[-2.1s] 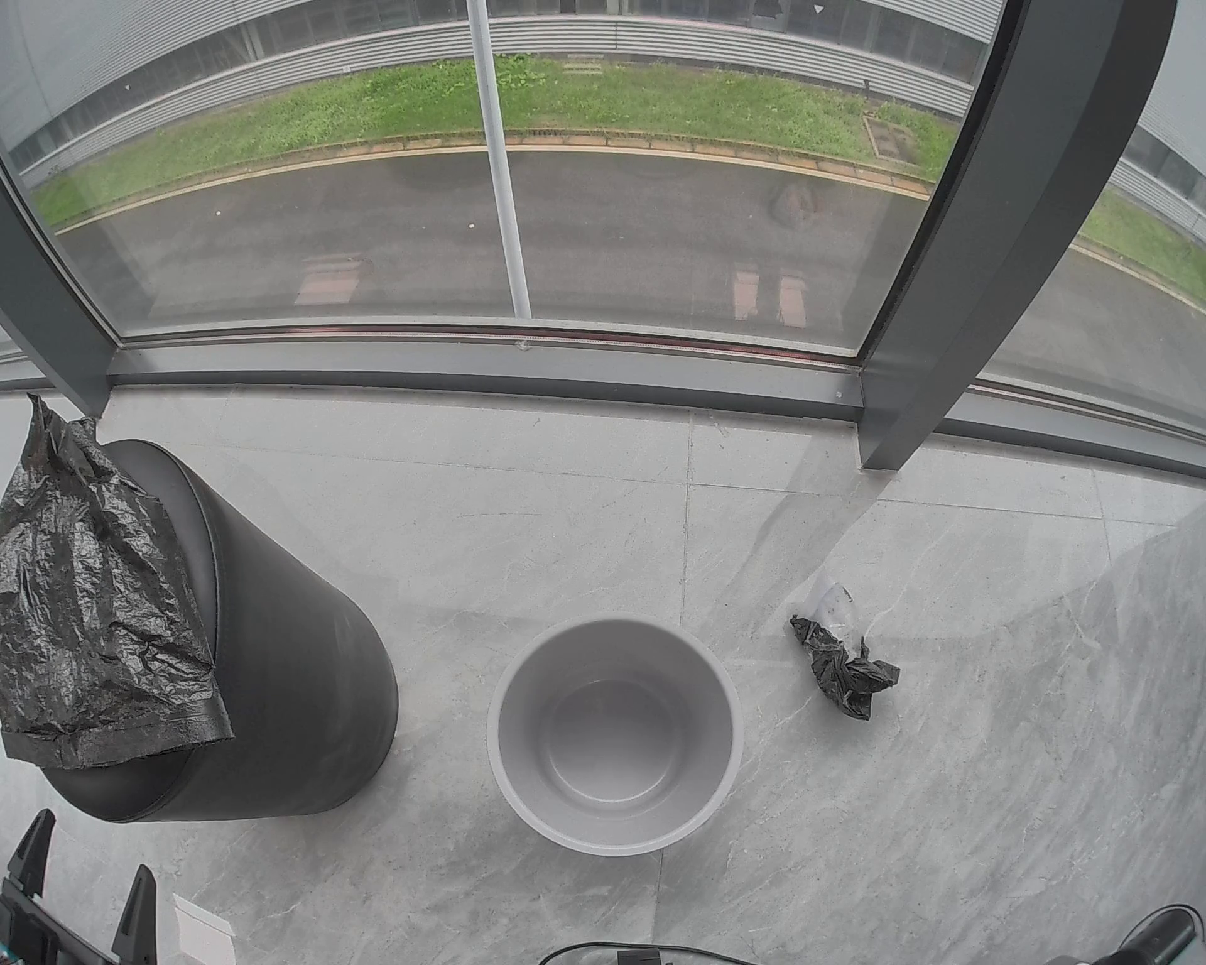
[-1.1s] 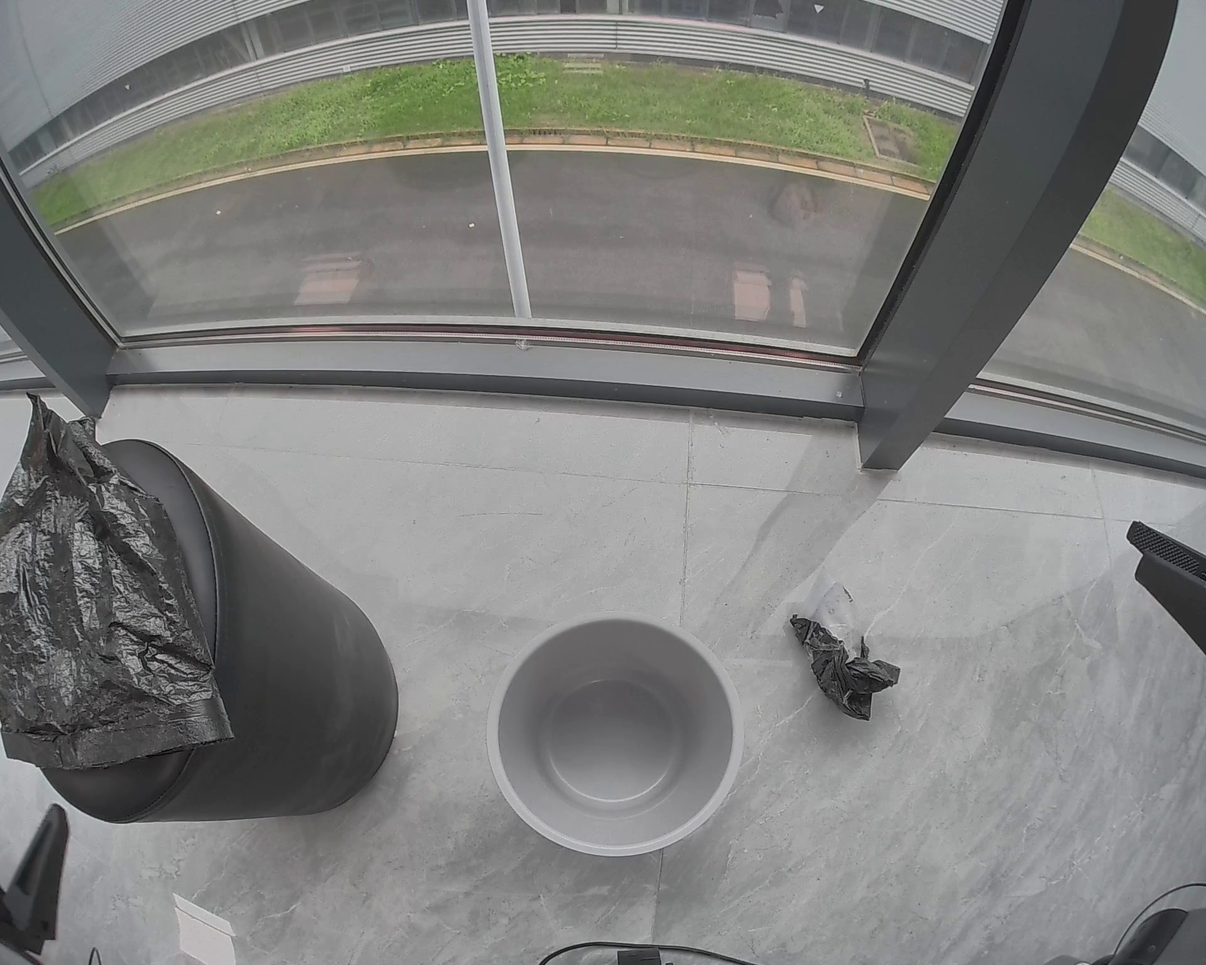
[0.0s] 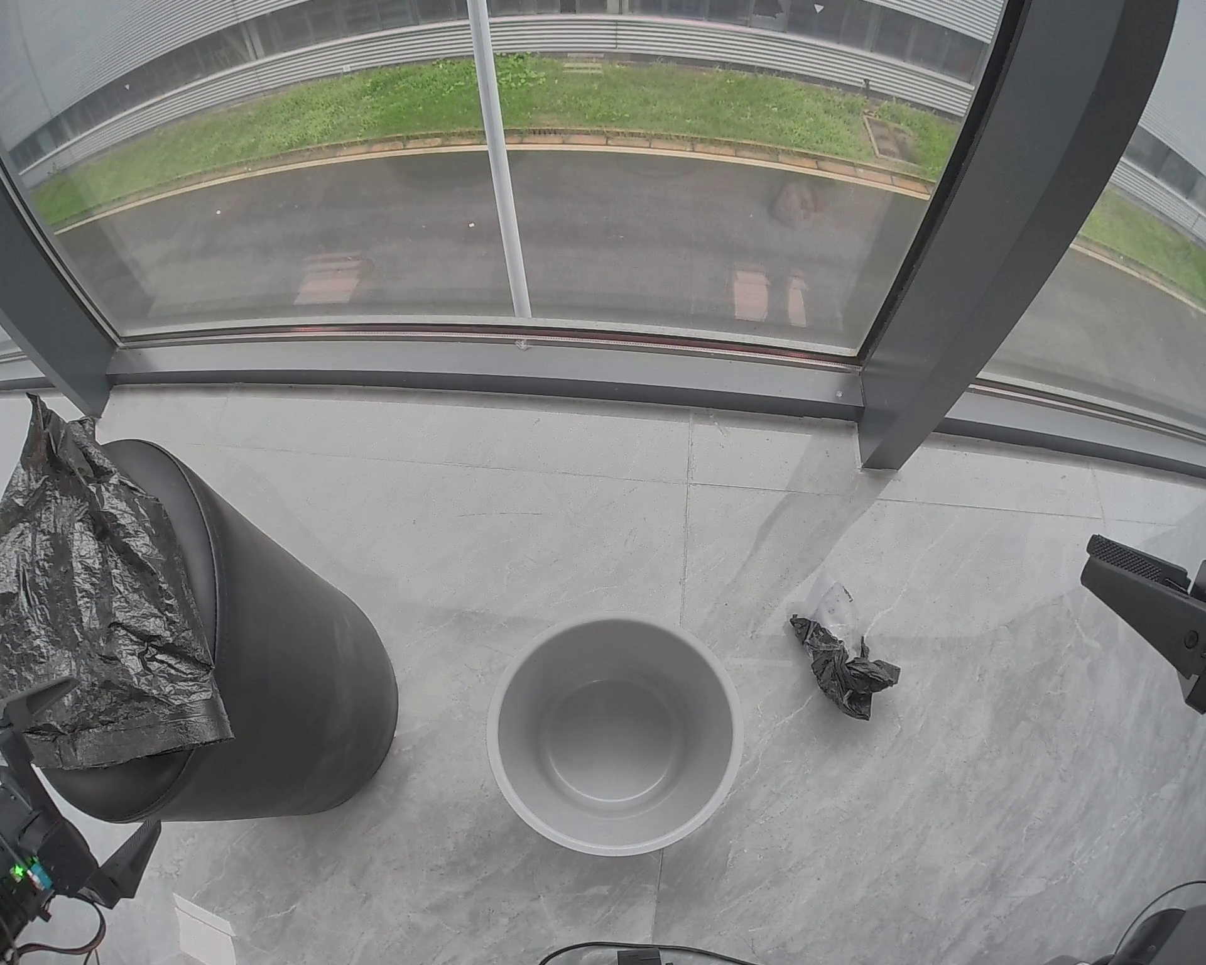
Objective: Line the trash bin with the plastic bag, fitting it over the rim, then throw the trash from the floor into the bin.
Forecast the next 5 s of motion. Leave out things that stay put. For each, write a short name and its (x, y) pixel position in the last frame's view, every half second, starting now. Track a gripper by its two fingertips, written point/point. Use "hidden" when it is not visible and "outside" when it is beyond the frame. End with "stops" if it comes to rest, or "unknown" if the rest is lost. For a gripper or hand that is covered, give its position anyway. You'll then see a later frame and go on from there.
black plastic bag: (98, 607) (98, 607) (98, 607) (88, 599) (87, 591) (106, 568) (148, 524) (190, 450) (274, 377) (399, 328) (454, 292)
robot's left gripper: (83, 688)/(158, 819) (116, 620)/(187, 750) (145, 625)/(213, 753) (182, 668)/(186, 676) (175, 613)/(179, 618) (176, 426)/(179, 426) (206, 360)/(208, 356) (192, 256)/(192, 250) (298, 161)/(298, 153) (397, 89)/(398, 81) (420, 66)/(421, 56)
robot's right gripper: (1096, 566)/(1097, 544) (1082, 569)/(1088, 549) (1070, 571)/(1081, 553) (1070, 572)/(1081, 554) (1071, 577)/(1084, 555) (1027, 601)/(1055, 562) (979, 599)/(1013, 552) (901, 591)/(961, 536) (714, 590)/(821, 529) (641, 660)/(757, 588) (577, 606)/(702, 559)

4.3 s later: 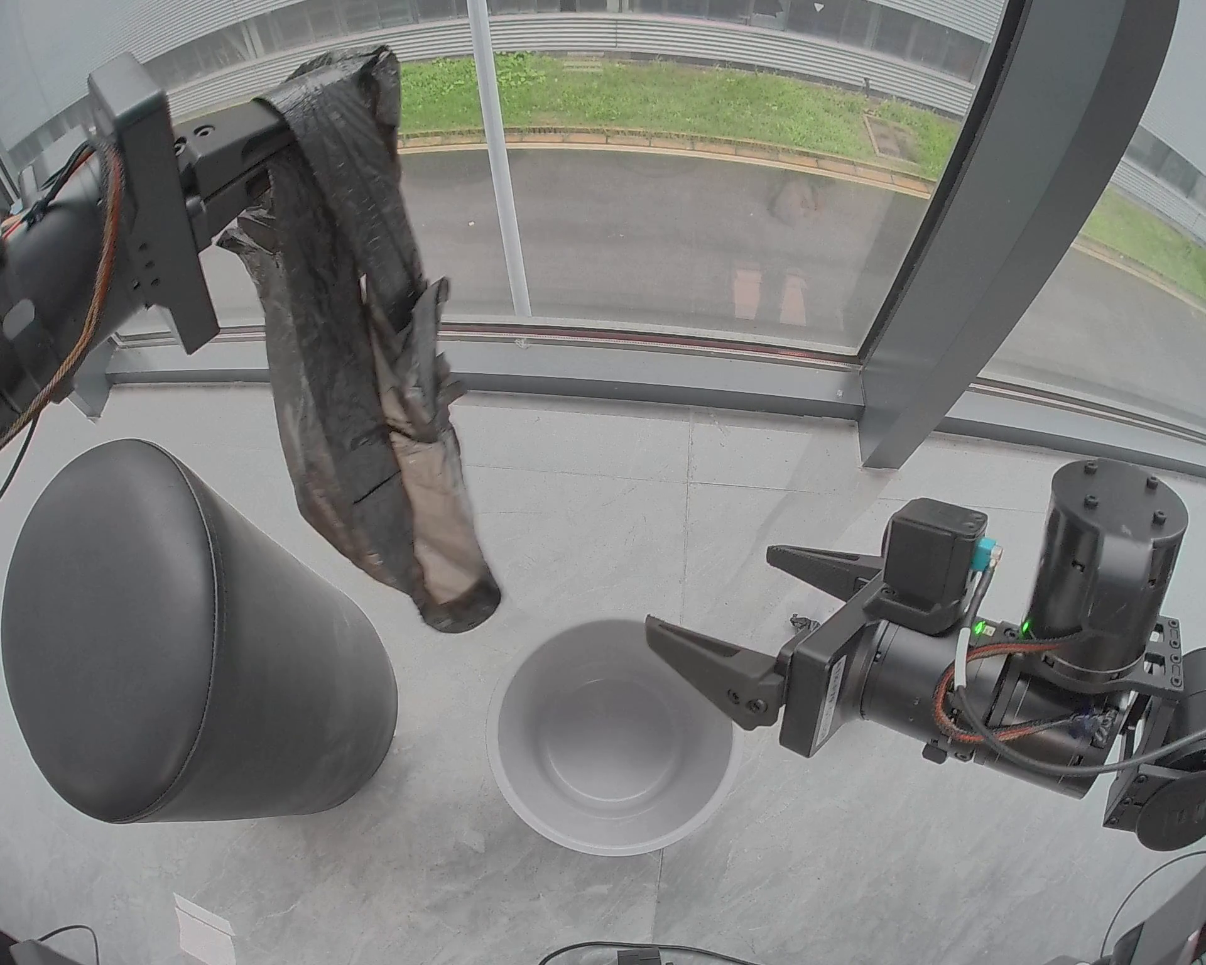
black plastic bag: (366, 336) (449, 317) (462, 254) (459, 262) (458, 270) (460, 273) (464, 291) (473, 370) (482, 449) (546, 608) (585, 700)
robot's left gripper: (374, 111)/(375, 103) (417, 72)/(418, 63) (405, 65)/(406, 55) (408, 66)/(408, 55) (410, 72)/(410, 62) (417, 76)/(417, 65) (422, 85)/(422, 74) (414, 84)/(414, 73) (369, 147)/(369, 138) (422, 407)/(424, 403) (431, 527)/(433, 525)
robot's right gripper: (655, 625)/(772, 558) (607, 631)/(727, 570) (518, 627)/(645, 579) (502, 638)/(629, 590) (454, 693)/(583, 634) (476, 665)/(603, 611) (476, 612)/(603, 563) (539, 595)/(544, 593) (602, 711)/(606, 708) (695, 851)/(698, 846) (746, 946)/(748, 941)

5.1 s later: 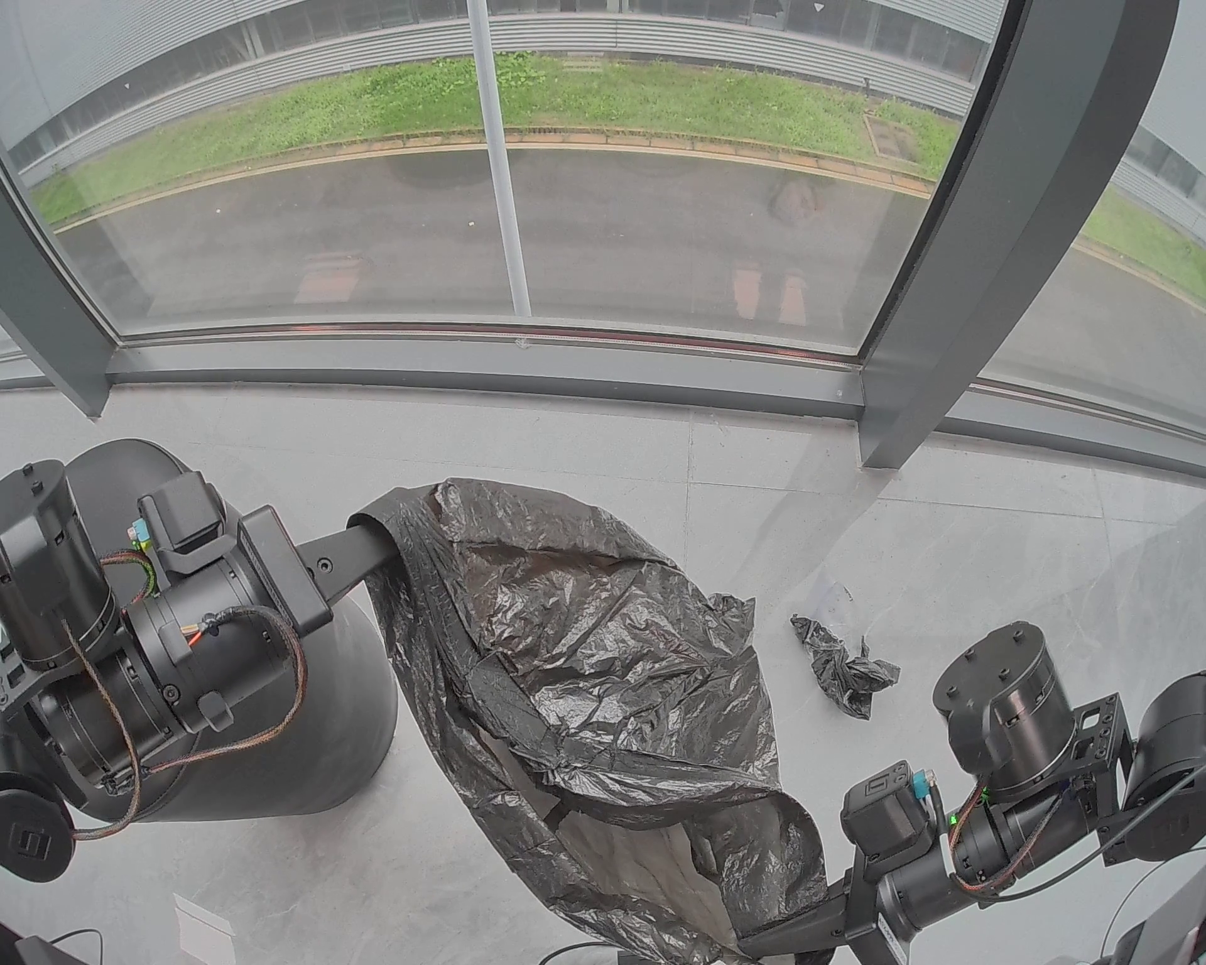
black plastic bag: (590, 712) (562, 748) (555, 759) (563, 752) (574, 725) (584, 717) (596, 723) (602, 734) (599, 748) stops
robot's left gripper: (427, 535)/(430, 532) (400, 607)/(402, 605) (380, 628)/(382, 626) (413, 621)/(415, 619) (439, 607)/(442, 605) (479, 618)/(482, 616) (497, 617)/(500, 615) (494, 679)/(496, 677) (485, 699)/(488, 698) stops
robot's right gripper: (746, 947)/(748, 943) outside/(737, 963) outside (719, 923)/(721, 920) (684, 804)/(686, 801) (692, 756)/(695, 753) (691, 774)/(694, 772) (698, 814)/(701, 812) (699, 819)/(702, 816) (679, 838)/(722, 796) (676, 825)/(736, 763)

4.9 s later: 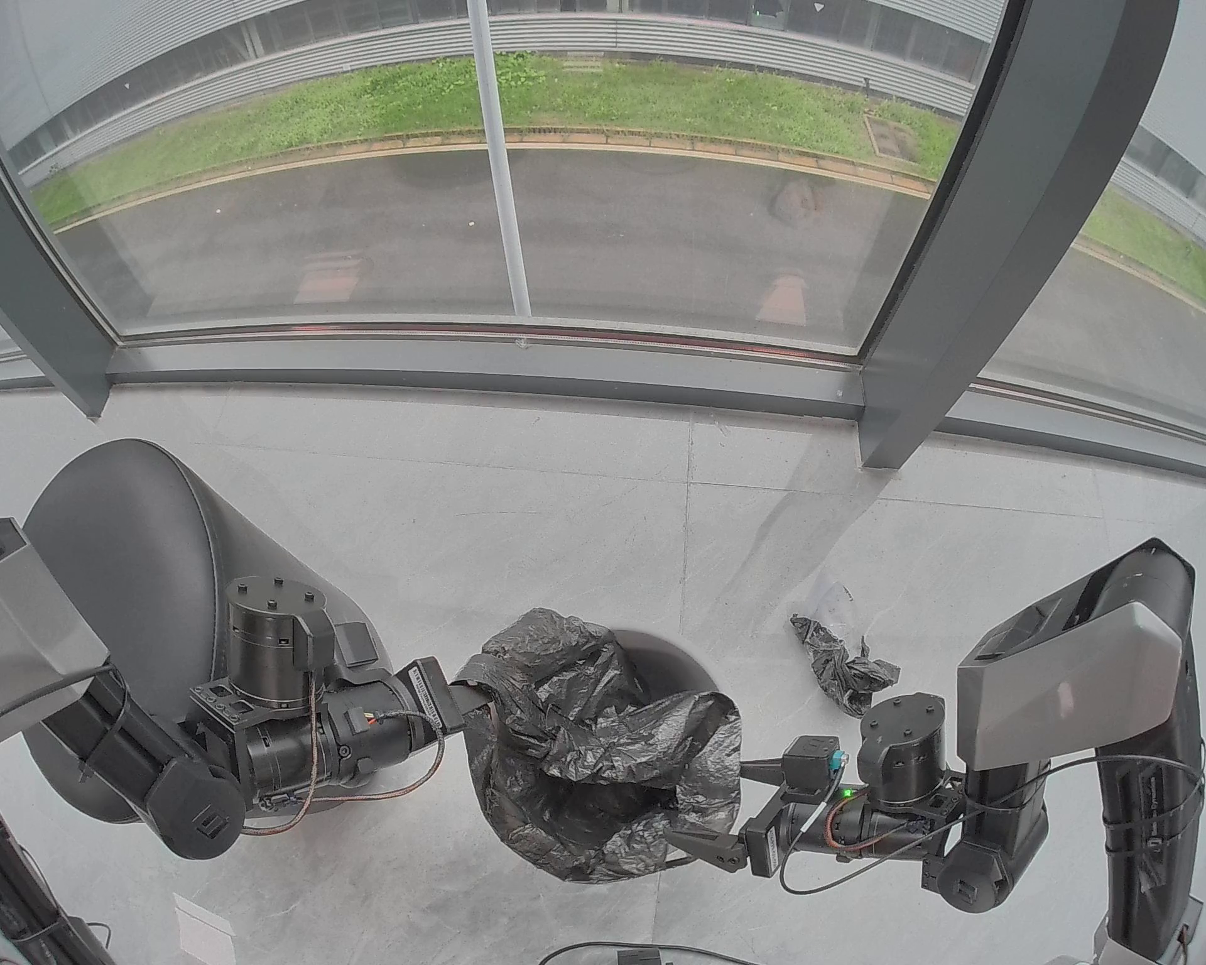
robot's left gripper: (491, 703)/(494, 701) (490, 698)/(493, 697) (498, 713)/(501, 711) (502, 710)/(505, 709) (502, 707)/(505, 705) (498, 701)/(500, 700) (500, 705)/(503, 704) (502, 721)/(505, 720) (501, 731)/(504, 730) (497, 712)/(500, 711) (493, 720)/(496, 720)
robot's right gripper: (673, 833)/(732, 773) (711, 750)/(788, 685) (675, 753)/(754, 686) (616, 770)/(691, 690) (584, 786)/(655, 704) (638, 727)/(645, 721) (658, 716)/(661, 712) (689, 704)/(693, 700) (725, 732)/(729, 729) (726, 672)/(730, 670) (709, 648)/(713, 645)

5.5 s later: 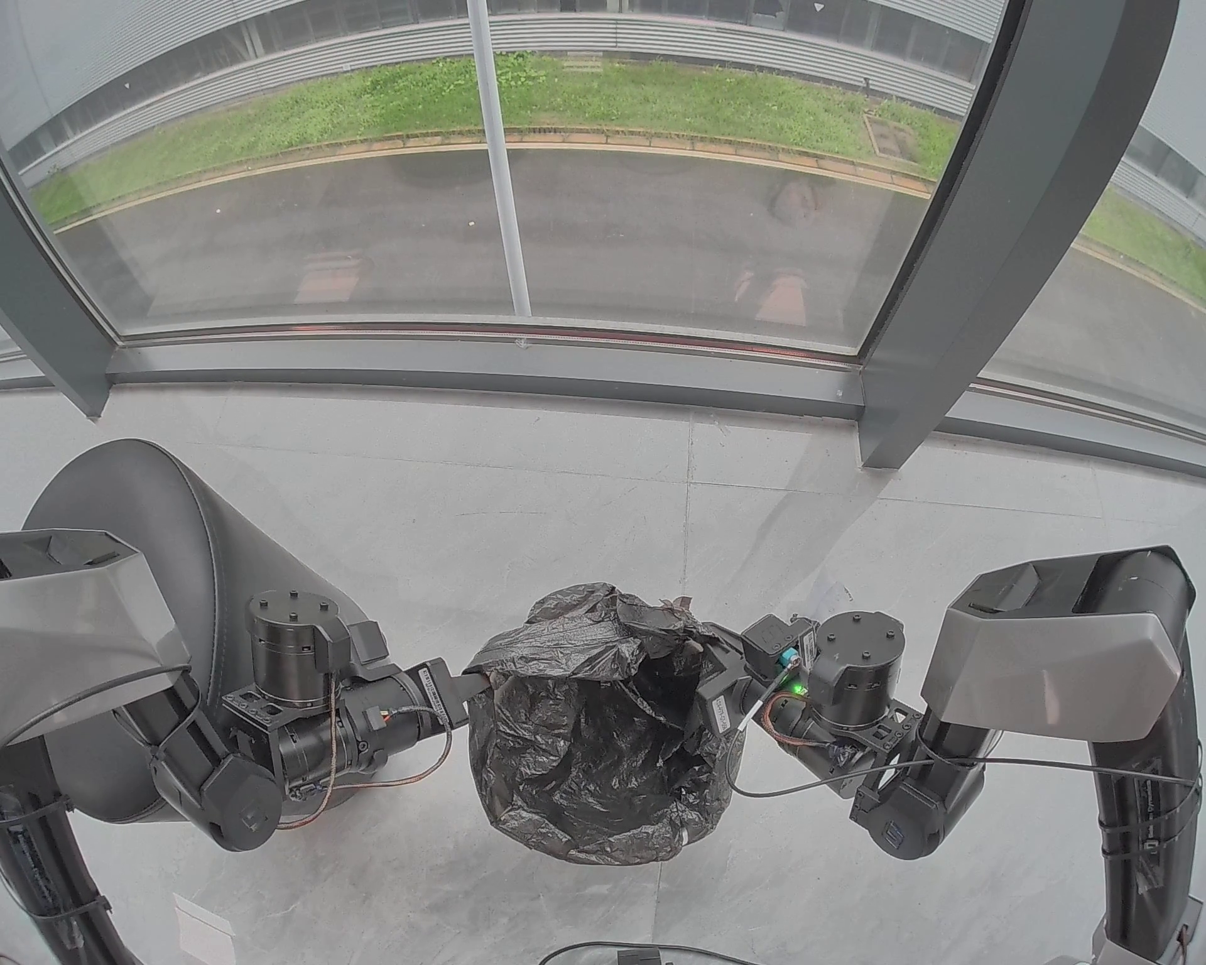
robot's left gripper: (487, 688)/(489, 687) (482, 690)/(484, 689) (490, 684)/(493, 684) (489, 686)/(497, 683) (448, 670)/(527, 671) (440, 673)/(524, 691) (425, 642)/(507, 653) (418, 627)/(501, 634) (422, 641)/(504, 648) stops
robot's right gripper: (703, 631)/(707, 629) (706, 628)/(710, 626) (707, 628)/(710, 626) (707, 625)/(710, 622) (707, 623)/(711, 621) (707, 622)/(711, 620) (707, 621)/(711, 619) (707, 619)/(711, 617) (707, 620)/(711, 618) (666, 642)/(750, 595) (641, 645)/(730, 592)

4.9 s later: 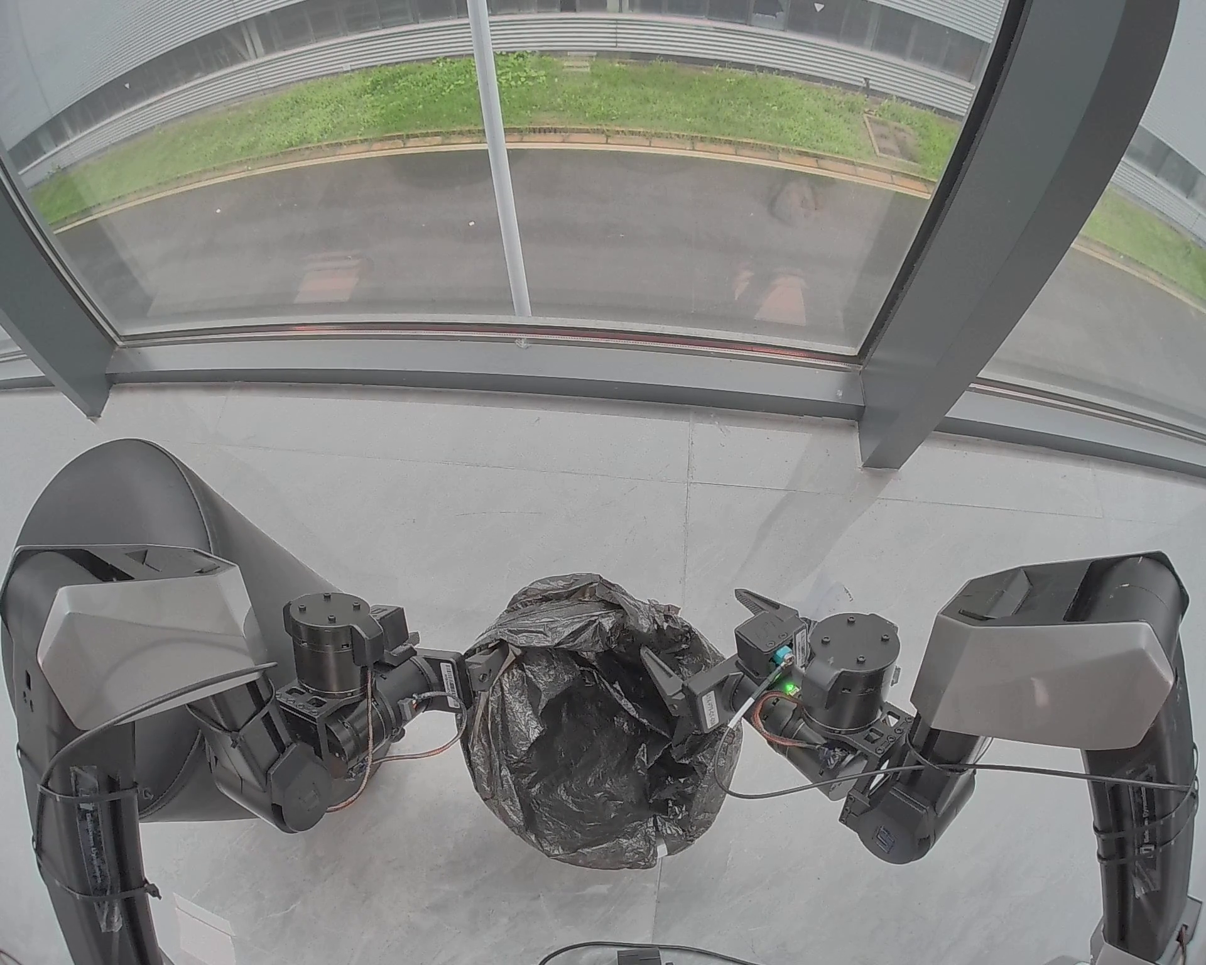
black plastic bag: (601, 722) (602, 727) (602, 733) (605, 738) (616, 743) (625, 744) (629, 743) (627, 746) (625, 746) (625, 740) (626, 731)
gray round trash bin: (603, 737) (603, 742) (603, 748) (605, 753) (616, 758) (625, 757) (629, 754) (627, 756) (625, 755) (625, 749) (626, 741)
robot's left gripper: (423, 645)/(505, 653) (426, 642)/(507, 650) (427, 647)/(508, 655) (432, 663)/(511, 671) (434, 680)/(513, 688) (438, 685)/(516, 692) (459, 686)/(542, 697) (477, 683)/(563, 696) (491, 699)/(578, 712) (498, 703)/(585, 714) (501, 713)/(587, 724)
robot's right gripper: (650, 648)/(738, 596) (629, 621)/(716, 571) (663, 605)/(745, 561) (669, 612)/(749, 569) (681, 611)/(760, 570) (692, 603)/(771, 565) (692, 610)/(775, 568) (680, 601)/(767, 558) (627, 720)/(716, 668) (570, 710)/(660, 656) (578, 708)/(662, 660)

